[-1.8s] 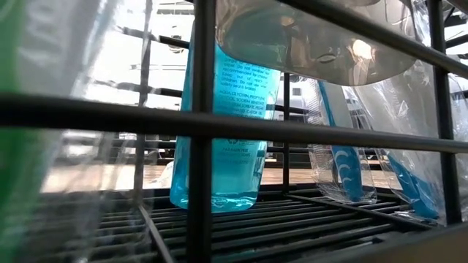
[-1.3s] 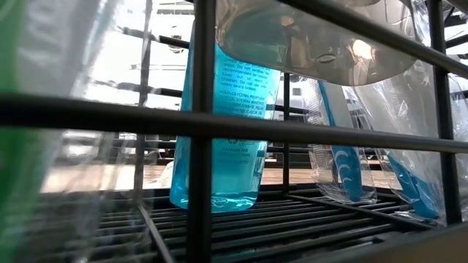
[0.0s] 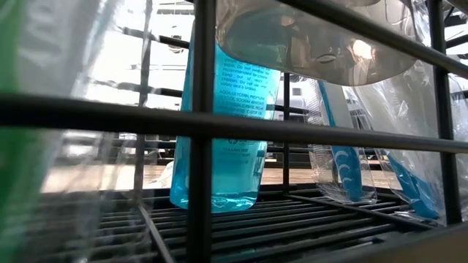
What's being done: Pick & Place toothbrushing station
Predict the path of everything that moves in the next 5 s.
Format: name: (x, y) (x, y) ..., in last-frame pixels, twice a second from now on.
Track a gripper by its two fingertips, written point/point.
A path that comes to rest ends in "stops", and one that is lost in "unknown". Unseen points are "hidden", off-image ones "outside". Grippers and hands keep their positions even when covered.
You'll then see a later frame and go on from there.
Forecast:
blue mouthwash bottle with printed text: (227, 102) (227, 102) (227, 102) (227, 102) (227, 102) (227, 102) (227, 102) (227, 102) (227, 102) (227, 101) (210, 98)

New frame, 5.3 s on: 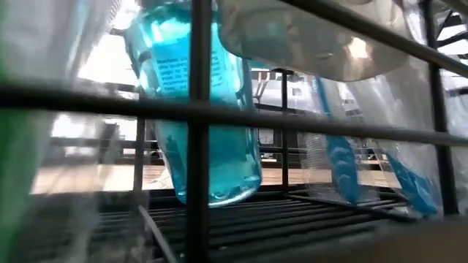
blue mouthwash bottle with printed text: (197, 96) (199, 104) (202, 107) (202, 107) (202, 107) (202, 107) (202, 107) (203, 107) (205, 107) (230, 105) (256, 104)
blue mouthwash bottle with colored label: (267, 33) (306, 121) (298, 118) (298, 118) (298, 118) (298, 118) (298, 118) (301, 118) (303, 119) (341, 120) (379, 120)

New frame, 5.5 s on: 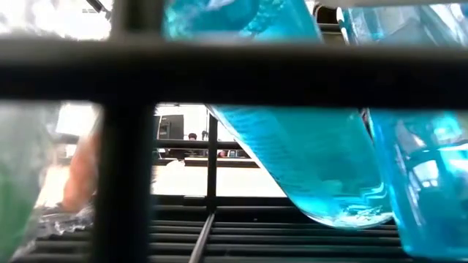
black gripper: outside outside outside outside outside outside (132, 139)/(170, 137) (136, 152)/(175, 150) (139, 167)/(176, 166) (133, 177)/(171, 176) (130, 183)/(167, 182)

